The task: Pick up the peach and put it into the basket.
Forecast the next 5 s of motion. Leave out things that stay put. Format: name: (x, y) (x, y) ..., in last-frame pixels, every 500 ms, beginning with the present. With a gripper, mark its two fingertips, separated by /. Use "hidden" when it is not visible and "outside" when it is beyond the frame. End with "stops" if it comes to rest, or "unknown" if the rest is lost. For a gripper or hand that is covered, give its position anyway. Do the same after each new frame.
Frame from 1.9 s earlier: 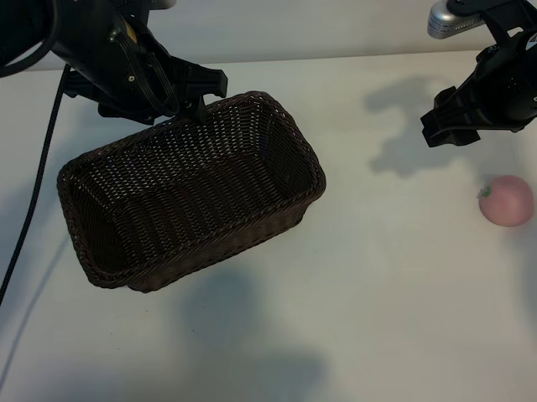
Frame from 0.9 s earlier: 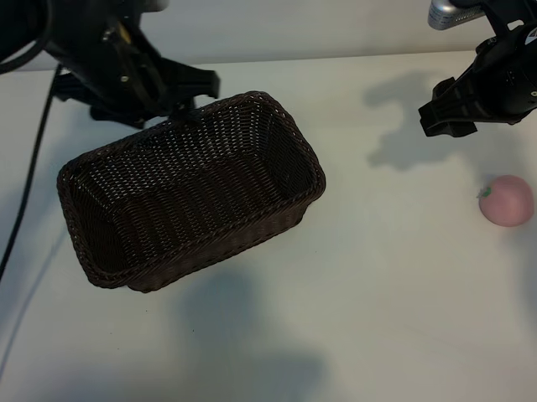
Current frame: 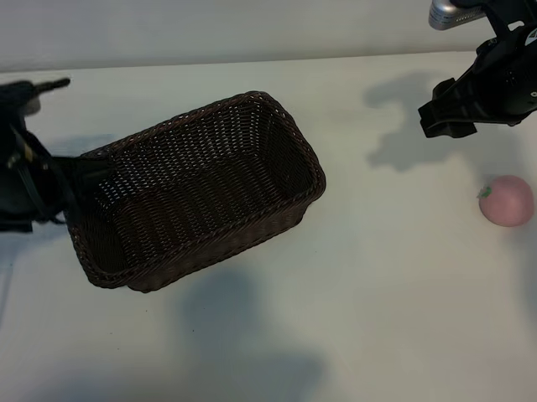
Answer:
dark brown wicker basket: (190, 192) (190, 192) (190, 192) (190, 192) (190, 192) (197, 196) (207, 184) (218, 173) (240, 160) (268, 147) (292, 139)
left gripper: (86, 224)/(30, 232) (104, 233)/(49, 247) (113, 236)/(60, 252) (122, 239)/(71, 258) (120, 237)/(74, 256) (99, 243)/(79, 251) (97, 221)/(77, 228) (95, 197)/(75, 205) (121, 178)/(100, 186) (156, 161)/(136, 168) (187, 149)/(167, 156)

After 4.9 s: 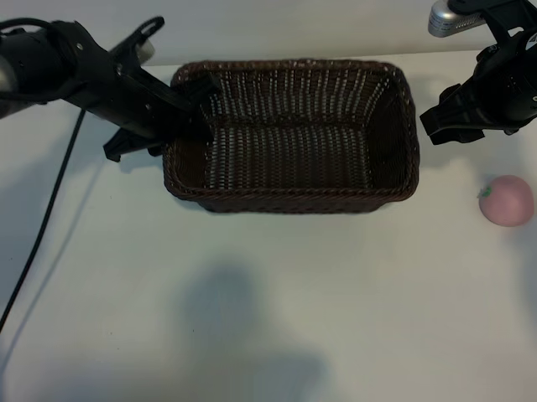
dark brown wicker basket: (291, 136) (294, 148) (294, 151) stops
left gripper: (186, 147)/(166, 153) (192, 158)/(171, 166) (207, 157)/(172, 172) (207, 143)/(153, 163) (169, 123)/(113, 133) (131, 103)/(73, 103) outside outside outside outside outside
right gripper: (437, 143)/(466, 142) (437, 143)/(466, 142) (437, 144)/(466, 142) (441, 146)/(469, 144) (450, 150)/(477, 147) (459, 154)/(485, 150) (463, 156)/(489, 152) (463, 157)/(489, 152) (463, 157)/(489, 152) (462, 154)/(488, 150) (462, 149)/(490, 146)

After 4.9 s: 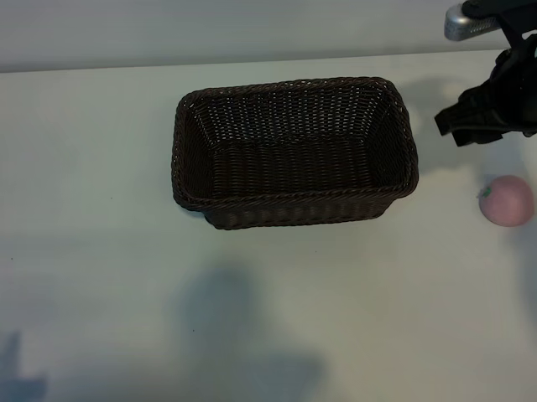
pink peach: (507, 201) (507, 201) (507, 201) (507, 201) (509, 202) (528, 137) (509, 103) (417, 113) (348, 138) (340, 149) (333, 160)
right gripper: (459, 146)/(485, 142) (473, 161)/(506, 158) (487, 176)/(526, 174) (494, 187)/(534, 186) (505, 197)/(525, 193) (525, 132)/(535, 129) (509, 97)/(530, 92) (417, 107)/(438, 100) (346, 127)/(367, 118) (341, 104)/(371, 93) (337, 80)/(374, 68)

